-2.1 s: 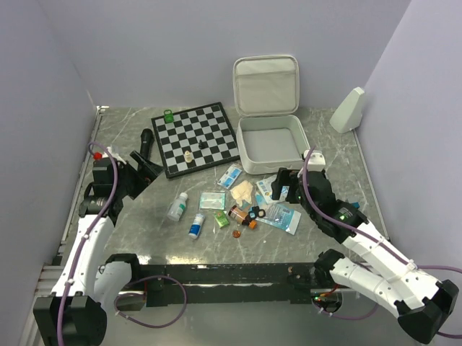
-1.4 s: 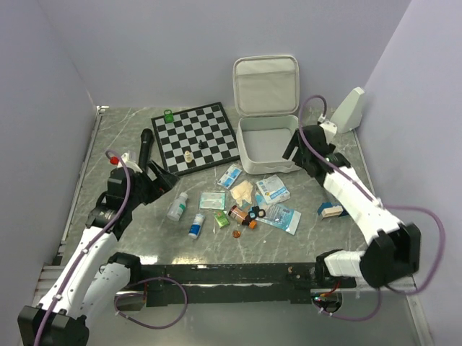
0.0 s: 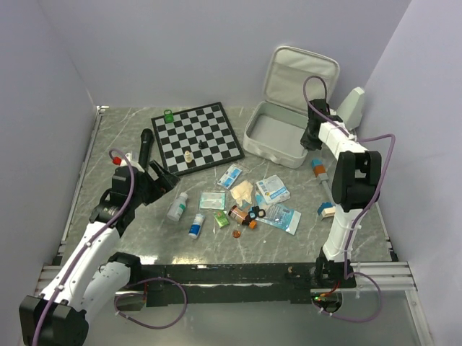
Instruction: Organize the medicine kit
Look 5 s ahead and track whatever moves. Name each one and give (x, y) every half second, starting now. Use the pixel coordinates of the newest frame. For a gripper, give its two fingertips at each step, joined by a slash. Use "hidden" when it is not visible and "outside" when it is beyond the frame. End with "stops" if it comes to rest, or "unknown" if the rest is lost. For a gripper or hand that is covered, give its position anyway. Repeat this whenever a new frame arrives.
grey zippered medicine case: (290, 108) (297, 112) (292, 127) (280, 154) (274, 159) stops
white and blue gauze packet: (273, 189) (273, 189) (272, 195) (272, 210) (269, 218) stops
bag of beige gloves: (242, 192) (242, 192) (242, 192) (240, 195) (236, 202) stops
small black-handled scissors: (256, 212) (256, 212) (256, 212) (255, 215) (252, 225) stops
small bag of blue wipes: (230, 176) (230, 176) (229, 177) (223, 183) (215, 187) stops
robot's left gripper: (161, 190)/(178, 179) (161, 189)/(178, 178) (161, 190)/(178, 179) (163, 192)/(180, 181) (166, 195)/(183, 183) (163, 195)/(179, 184) (167, 197)/(190, 190) (163, 208)/(184, 204) (170, 212)/(182, 211) (172, 200)/(184, 198) (235, 150)/(246, 151)
robot's right gripper: (309, 148)/(309, 148) (311, 155)/(311, 155) (306, 167)/(306, 167) (302, 184)/(302, 184) (295, 191)/(296, 191) (283, 184)/(300, 190) (277, 191)/(293, 193) (277, 194)/(292, 195) (277, 196)/(292, 197) (277, 196)/(292, 197) (279, 192)/(294, 193)

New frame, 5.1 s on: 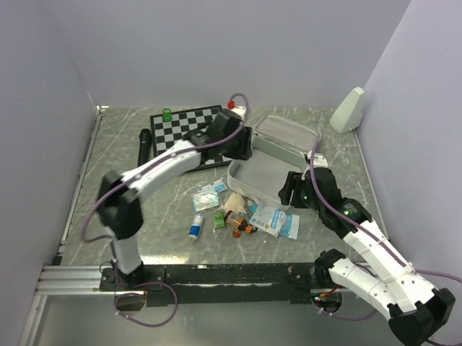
robot's left gripper: (239, 152)/(250, 154) (242, 161)/(251, 166) (246, 159)/(255, 164) (242, 155)/(257, 161) (239, 141)/(257, 147) (204, 201)/(225, 210) (226, 214)/(237, 238) (230, 213)/(234, 238) (235, 211)/(237, 232) (236, 214)/(239, 227) (236, 213)/(241, 229)
robot's right gripper: (280, 193)/(295, 194) (281, 193)/(296, 194) (281, 194)/(296, 195) (282, 194)/(297, 195) (282, 197)/(297, 199) (281, 199)/(296, 200) (280, 203)/(295, 204) stops

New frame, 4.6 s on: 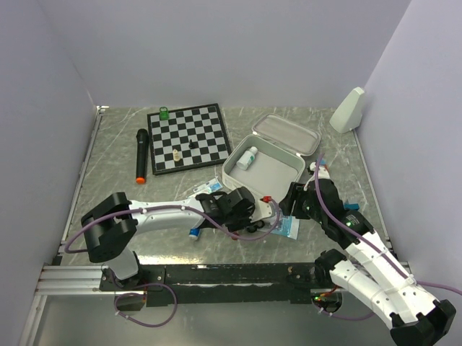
white and blue gauze packet: (265, 218) (266, 220) (265, 220) (263, 219) (260, 223) (258, 226) stops
robot's left gripper: (238, 214)/(241, 224) (234, 214)/(240, 231) (232, 217)/(236, 231) (229, 218)/(232, 229) (230, 211)/(235, 222) (240, 180)/(247, 190) (253, 163)/(261, 170) (249, 158)/(258, 164) (249, 156)/(263, 165) (252, 166)/(252, 166) (249, 181)/(249, 181)

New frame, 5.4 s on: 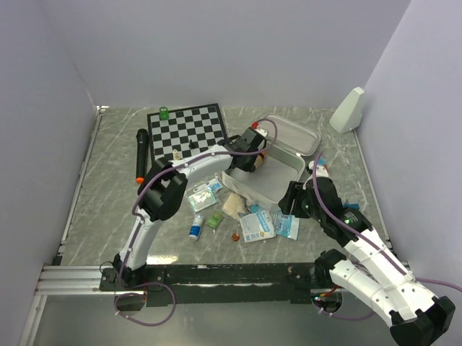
robot's left gripper: (246, 167)/(246, 168) (237, 164)/(248, 170) (184, 201)/(208, 203) (184, 224)/(204, 226) (189, 227)/(200, 229) (198, 201)/(218, 205) (187, 227)/(202, 230) (194, 230)/(198, 230) (244, 181)/(250, 183) (262, 167)/(266, 169) (256, 162)/(270, 171)

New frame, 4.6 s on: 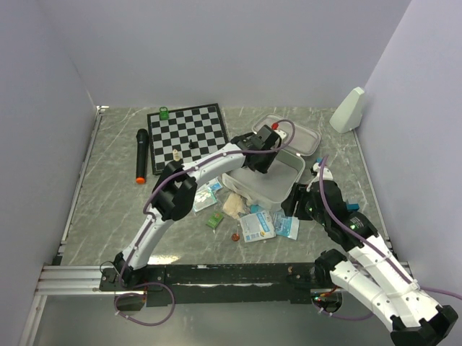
small green box: (214, 221) (214, 221) (214, 221) hidden hidden hidden hidden hidden hidden (240, 175) (240, 175)
robot's left gripper: (262, 168)/(266, 170) (254, 160)/(269, 170) (213, 175)/(234, 181) (202, 209)/(222, 217) (206, 216)/(221, 222) (209, 217)/(217, 220) (223, 181)/(233, 185) (253, 168)/(260, 171) (241, 168)/(247, 172) (231, 168)/(246, 175) (216, 151)/(235, 155)

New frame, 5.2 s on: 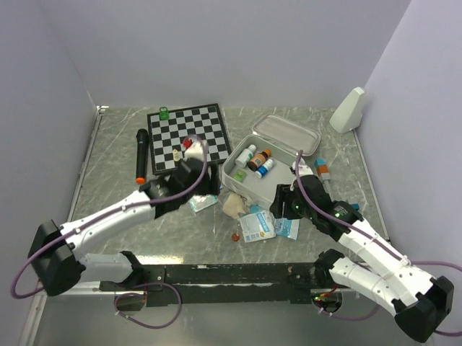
white and blue gauze packet: (258, 226) (258, 226) (257, 227) (250, 227) (250, 227) (252, 221) (258, 192) hidden hidden (279, 177) (279, 177)
robot's left gripper: (200, 181)/(219, 182) (191, 202)/(212, 197) (196, 207)/(217, 202) (196, 208)/(217, 204) (204, 212)/(222, 210) (208, 217)/(226, 216) (207, 214)/(225, 213) (203, 210)/(221, 210) (200, 212)/(218, 212) stops
robot's right gripper: (271, 208)/(285, 207) (265, 224)/(280, 222) (265, 228)/(274, 228) (263, 223)/(263, 223) (256, 231)/(271, 230) (258, 227)/(258, 227) (272, 179)/(272, 179) (285, 172)/(285, 172) (282, 179)/(282, 179) (278, 178)/(281, 177) (265, 173)/(281, 171)

